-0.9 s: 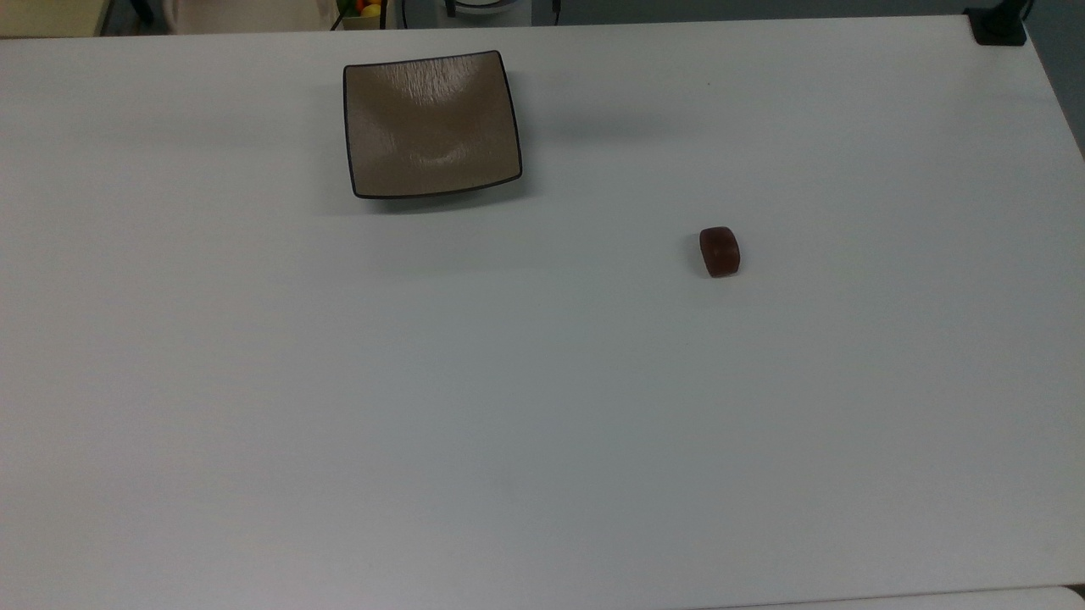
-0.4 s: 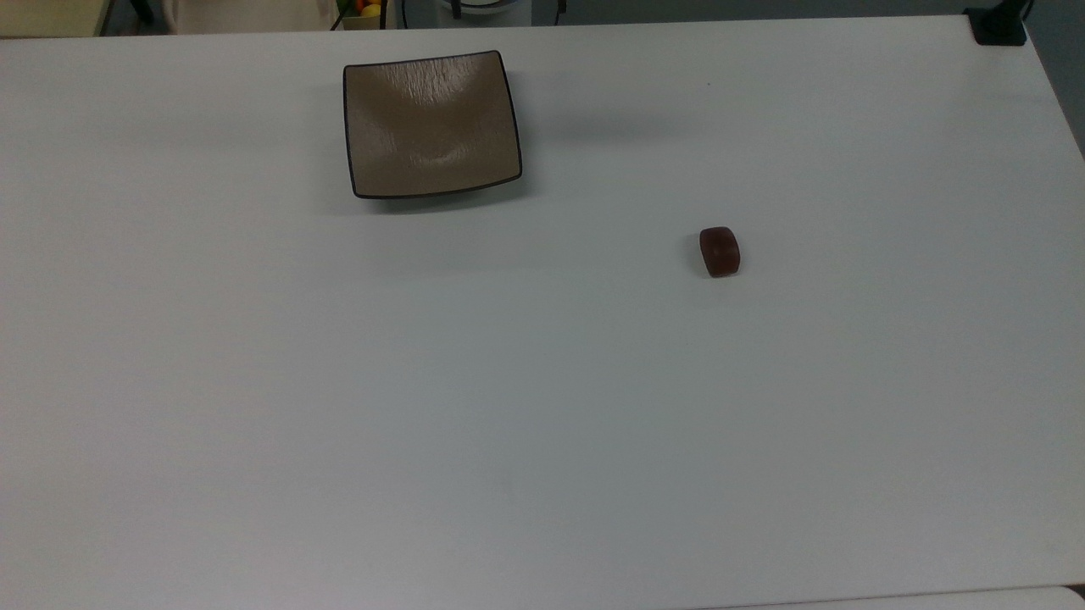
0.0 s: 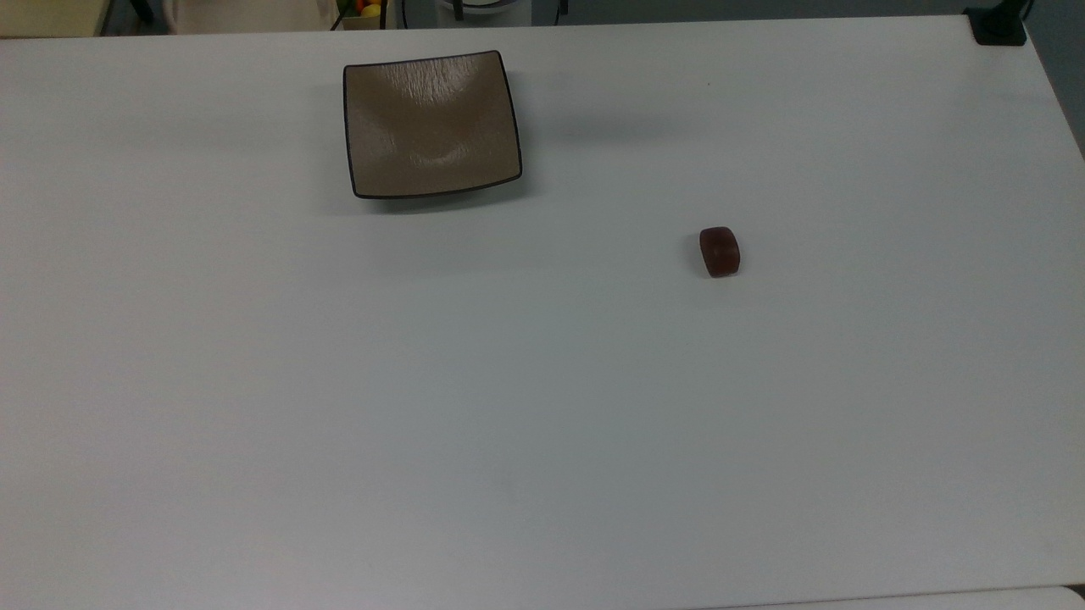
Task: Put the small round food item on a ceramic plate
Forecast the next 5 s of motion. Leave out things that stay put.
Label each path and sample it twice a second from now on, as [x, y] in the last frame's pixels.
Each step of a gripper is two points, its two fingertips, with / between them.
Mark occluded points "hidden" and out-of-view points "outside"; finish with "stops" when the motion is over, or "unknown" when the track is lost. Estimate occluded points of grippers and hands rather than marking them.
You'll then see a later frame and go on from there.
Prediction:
small reddish-brown food item: [721, 252] [721, 252] [721, 252] [721, 252] [721, 252] [721, 252] [721, 252] [721, 252] [717, 254] [701, 225] [660, 158]
black two-finger gripper: [459, 20]/[565, 15] [512, 65]/[613, 58] [580, 137]/[673, 129] [633, 184]/[723, 178] [662, 206]/[747, 205] [681, 233]/[761, 231] [680, 252]/[756, 248] [692, 259]/[739, 254] [702, 259]/[731, 256] [686, 230]/[715, 225] [642, 163]/[674, 157]

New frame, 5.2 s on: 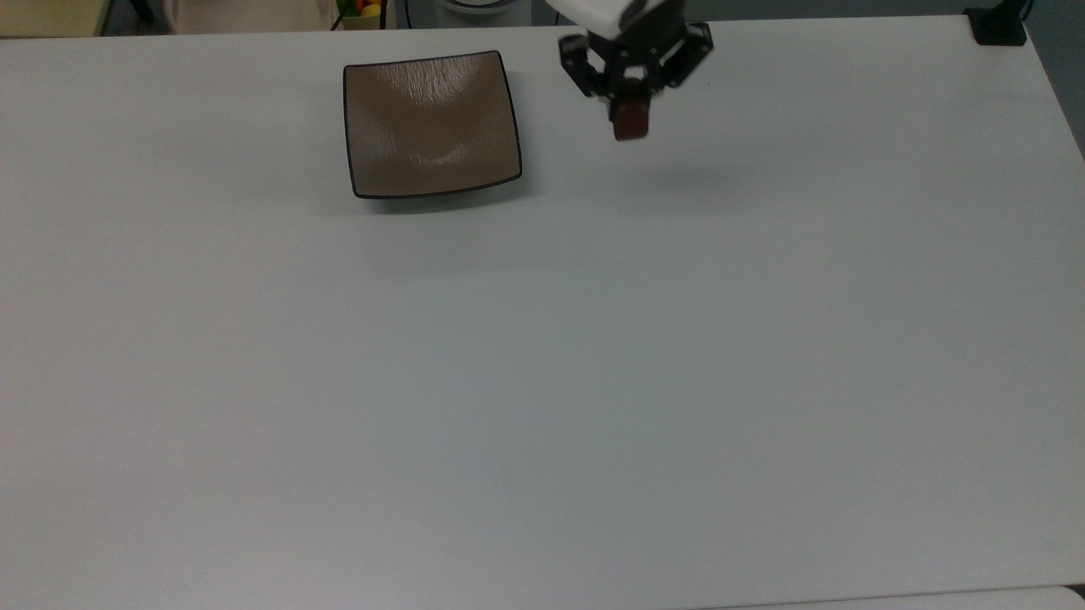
small reddish-brown food item: [631, 115] [554, 46] [506, 48] [475, 82] [449, 120] [446, 137] stops
black two-finger gripper: [612, 119]/[646, 112] [535, 50]/[571, 45] [488, 52]/[523, 47] [459, 85]/[490, 80] [434, 125]/[465, 120] [427, 144]/[463, 139] [414, 140]/[470, 135] [389, 92]/[474, 87] outside outside [405, 37]/[510, 19]

